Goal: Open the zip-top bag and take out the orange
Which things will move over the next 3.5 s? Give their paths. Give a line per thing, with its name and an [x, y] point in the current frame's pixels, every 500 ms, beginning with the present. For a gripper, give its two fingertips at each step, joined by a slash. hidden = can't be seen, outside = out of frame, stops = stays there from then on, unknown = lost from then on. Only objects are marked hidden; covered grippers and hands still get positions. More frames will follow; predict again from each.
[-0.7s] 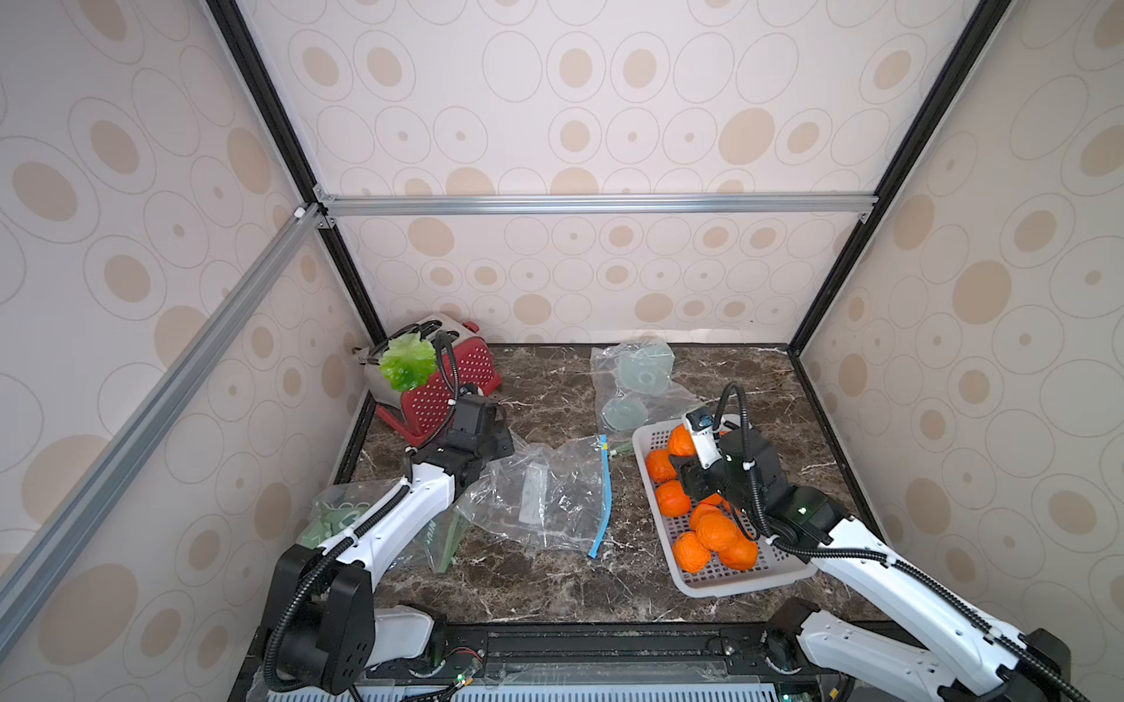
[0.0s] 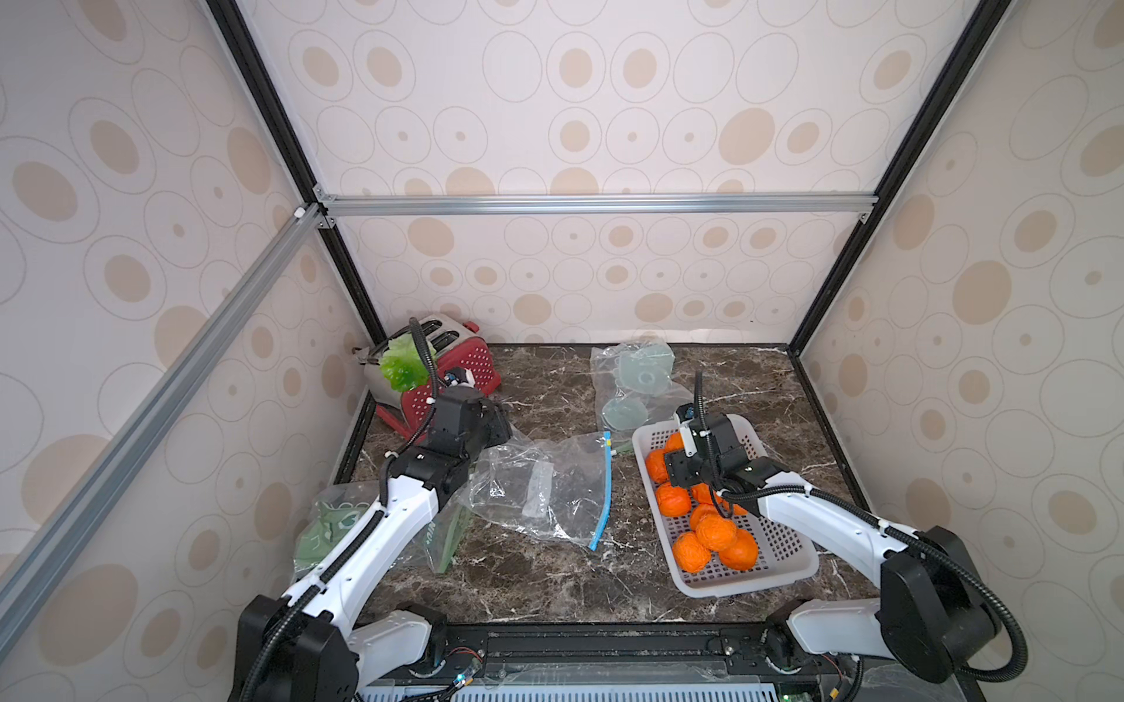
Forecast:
white basket of oranges: [722, 504] [722, 504] [722, 504] [715, 500] [667, 483] [658, 483] stops
robot's left gripper: [478, 418]/[504, 409] [431, 446]/[477, 429] [432, 457]/[477, 441] [443, 462]/[485, 448] [443, 462]/[485, 449] [436, 462]/[480, 448] [397, 470]/[446, 456] [396, 459]/[441, 448]
robot's right gripper: [669, 458]/[701, 448] [678, 445]/[723, 436] [764, 442]/[806, 454] [761, 463]/[785, 472] [708, 458]/[726, 463] [715, 433]/[756, 439] [765, 468]/[808, 483] [751, 440]/[795, 452]

